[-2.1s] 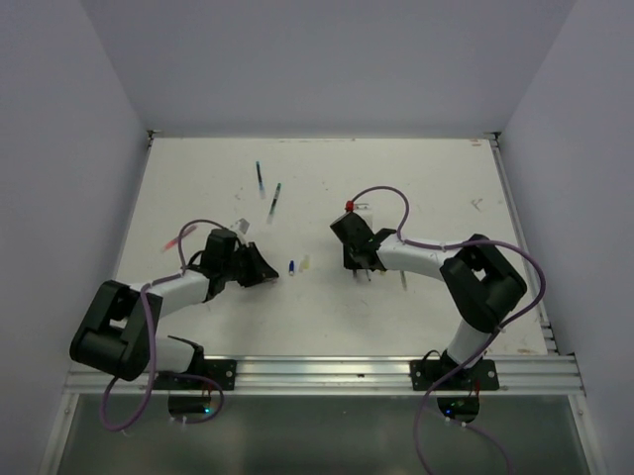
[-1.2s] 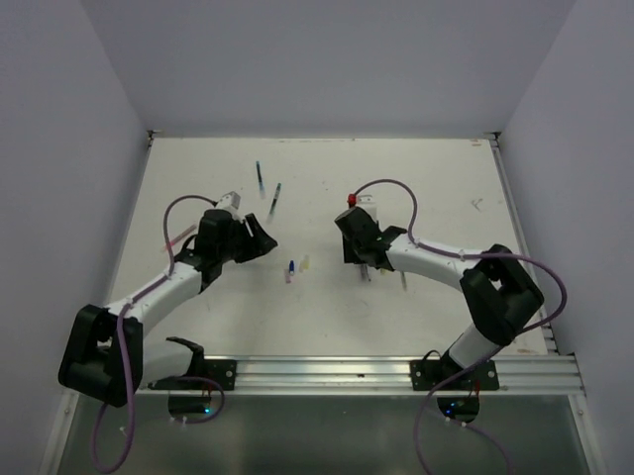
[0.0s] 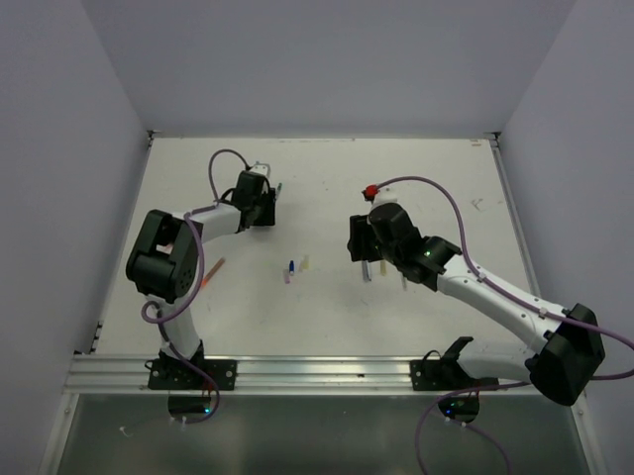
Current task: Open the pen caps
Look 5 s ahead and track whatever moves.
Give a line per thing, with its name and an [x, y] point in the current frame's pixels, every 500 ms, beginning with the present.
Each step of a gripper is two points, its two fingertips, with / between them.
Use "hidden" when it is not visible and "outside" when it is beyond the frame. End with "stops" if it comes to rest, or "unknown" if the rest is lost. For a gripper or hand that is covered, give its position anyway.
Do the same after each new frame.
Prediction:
green pen: [274, 203] [271, 201] [276, 211] [287, 219] [292, 229] [298, 231] [303, 229] [297, 234] stops
robot's left gripper: [256, 217]/[272, 218] [265, 213]/[268, 213] [267, 228]/[268, 228] [283, 243]/[283, 243] [286, 253]/[286, 253] [294, 260]/[294, 260] [298, 274]/[299, 283] [295, 270]/[298, 278] [293, 263]/[297, 269] stops
robot's right gripper: [349, 245]/[368, 241] [349, 246]/[369, 242] [326, 249]/[348, 245] [284, 233]/[297, 234] [273, 240]/[274, 240] [278, 246]/[278, 246] [281, 241]/[281, 241] [275, 244]/[275, 244] [270, 252]/[269, 251] [267, 250]/[268, 249] [269, 246]/[271, 245]

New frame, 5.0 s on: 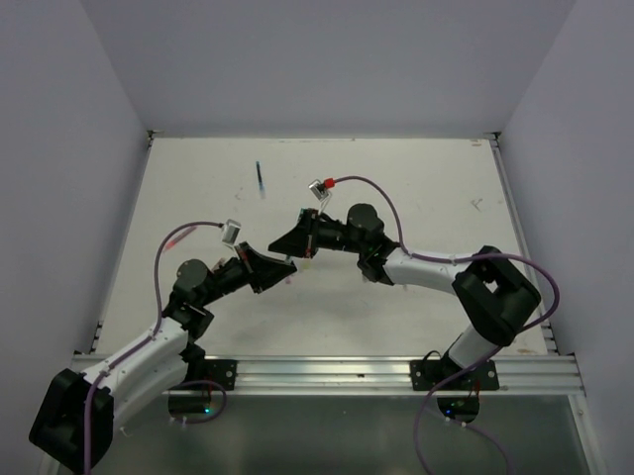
green pen: [295, 236] [298, 220] [319, 218] [338, 248] [349, 254] [352, 258] stops
clear cap of green pen: [288, 259] [285, 248] [283, 248] hidden hidden hidden hidden [280, 274] stops
robot's left gripper: [294, 265]/[295, 266] [288, 245]/[289, 245] [278, 247]/[279, 247] [276, 261]/[277, 261] [275, 271]/[277, 271] [278, 273]/[282, 272] [272, 273]/[284, 272] [261, 226]/[281, 222] [253, 184]/[266, 182] [254, 188]/[267, 187] [258, 193]/[267, 192]
robot's right gripper: [269, 246]/[271, 245] [273, 217]/[275, 217] [304, 217]/[306, 217] [337, 264]/[340, 263] [346, 265]/[349, 265] [349, 267]/[355, 266] [348, 266]/[361, 265] [345, 244]/[366, 241] [349, 251]/[370, 247] [350, 248]/[372, 243] [353, 245]/[376, 240]

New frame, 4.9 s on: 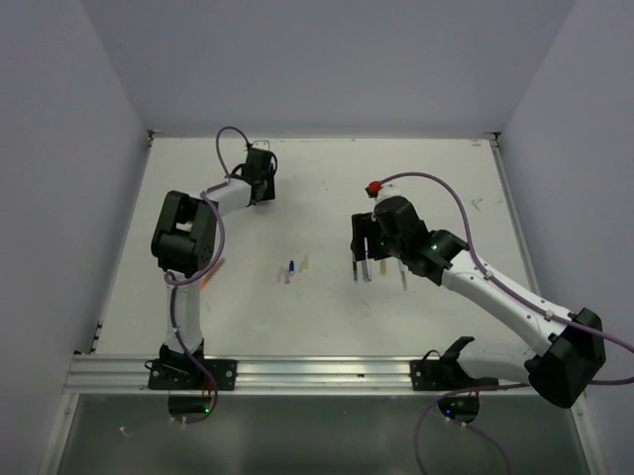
blue pen: hidden hidden [281, 202] [290, 223] [295, 233] [297, 240] [298, 243] [295, 238] [293, 231] [319, 217] [327, 230]
clear cap of blue pen: hidden hidden [276, 219] [284, 242] [288, 252] [292, 259] [293, 263] [290, 259] [288, 253] [297, 263] [270, 254]
robot's left gripper: [256, 193]/[268, 193] [262, 192]/[262, 192] [269, 211]/[269, 211] [285, 246]/[285, 246] [285, 254]/[285, 254] [284, 261]/[293, 266] [294, 269]/[295, 270] [285, 253]/[285, 253] [290, 258]/[290, 258] [299, 266]/[299, 266] [268, 258]/[269, 258]
robot's right gripper: [353, 245]/[376, 240] [351, 248]/[374, 242] [319, 248]/[341, 246] [291, 231]/[309, 232] [282, 229]/[296, 230] [281, 234]/[283, 234] [282, 238]/[283, 238] [279, 222]/[281, 222] [282, 227]/[284, 227] [302, 212]/[303, 212] [314, 232]/[316, 233]

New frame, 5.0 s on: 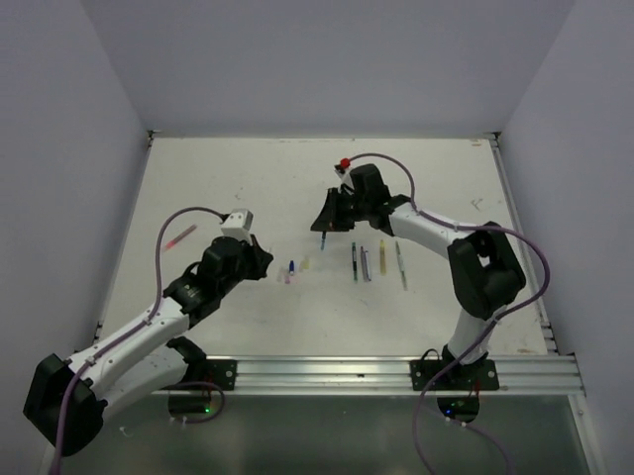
blue pen: [326, 228] [339, 257] [344, 261] stops
clear cap of blue pen: [270, 252] [268, 267] hidden hidden [276, 279] stops
pink highlighter: [179, 237] [179, 237] [179, 237] [179, 237] [179, 237] hidden [179, 237] [179, 237] [179, 238] [184, 240] [228, 237]
robot's left gripper: [269, 256]/[270, 256] [271, 272]/[273, 272] [273, 276]/[280, 276] [270, 275]/[283, 275] [244, 243]/[269, 237] [186, 230]/[203, 208] [177, 243]/[183, 218] [174, 252]/[177, 230] [176, 251]/[177, 233] [178, 243]/[178, 243] [251, 209]/[251, 209]
robot's right gripper: [313, 228]/[315, 228] [333, 262]/[335, 262] [337, 260]/[340, 260] [342, 258]/[351, 257] [333, 251]/[346, 248] [334, 250]/[347, 246] [336, 256]/[350, 252] [338, 259]/[351, 255] [338, 259]/[351, 255] [341, 260]/[355, 255] [330, 263]/[353, 255]

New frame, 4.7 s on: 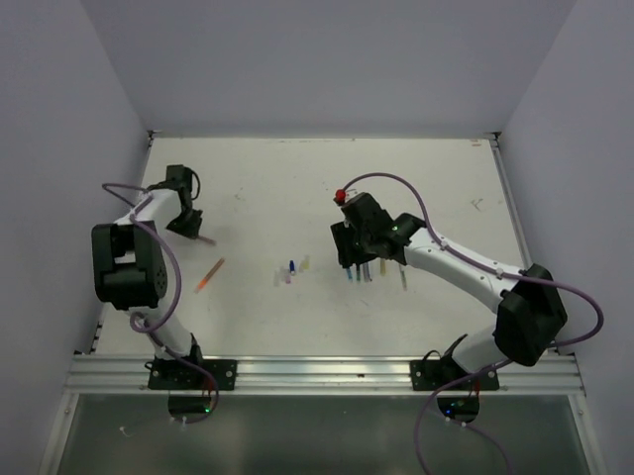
pink highlighter: [196, 236] [257, 238] [299, 240] [305, 244] [308, 249] [307, 251] hidden hidden hidden hidden [334, 271]
pink cap: hidden hidden [296, 222] [301, 226] [304, 230] [303, 234] hidden hidden hidden [271, 280] [271, 279]
robot's left gripper: [194, 235]/[195, 235] [277, 222]/[277, 222] [299, 235]/[299, 235] [304, 237]/[304, 237] [299, 239]/[310, 234] [308, 237]/[308, 237] [295, 224]/[295, 223] [270, 250]/[271, 249] [265, 280]/[268, 279] [264, 280]/[276, 276] [231, 264]/[259, 247]
robot's right gripper: [341, 260]/[356, 255] [318, 260]/[339, 252] [299, 258]/[314, 253] [297, 255]/[297, 255] [301, 265]/[303, 265] [298, 269]/[300, 269] [309, 275]/[312, 273] [323, 278]/[326, 277] [334, 281]/[337, 280] [329, 280]/[341, 275] [321, 265]/[335, 260]

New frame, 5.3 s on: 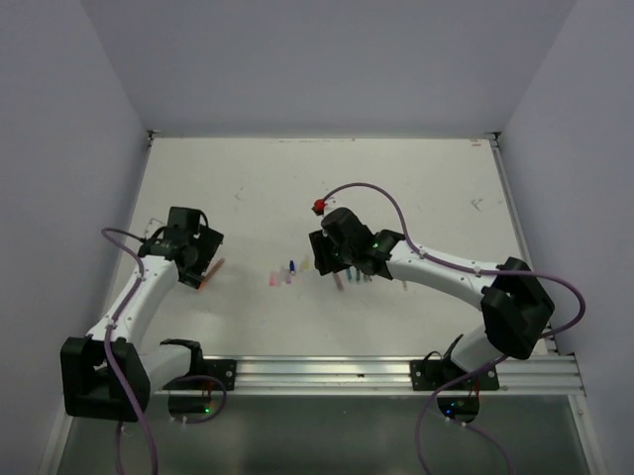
orange highlighter: [209, 275] [209, 275] [209, 275] [209, 275] [211, 275] [234, 255] [263, 240] [293, 257] [300, 263] stops
robot's left gripper: [203, 275]/[218, 244] [205, 274]/[207, 241] [205, 281]/[203, 252] [207, 287]/[205, 266] [208, 280]/[208, 273] [208, 268]/[208, 268] [270, 240]/[270, 240] [295, 254]/[296, 254] [283, 248]/[297, 243] [290, 247]/[298, 244] [298, 239]/[298, 238]
robot's right gripper: [316, 264]/[331, 259] [321, 271]/[335, 264] [325, 272]/[339, 266] [327, 275]/[341, 268] [329, 272]/[343, 266] [327, 274]/[343, 267] [292, 278]/[308, 269] [288, 276]/[296, 272] [296, 284]/[298, 283] [294, 284]/[296, 283] [304, 274]/[307, 273]

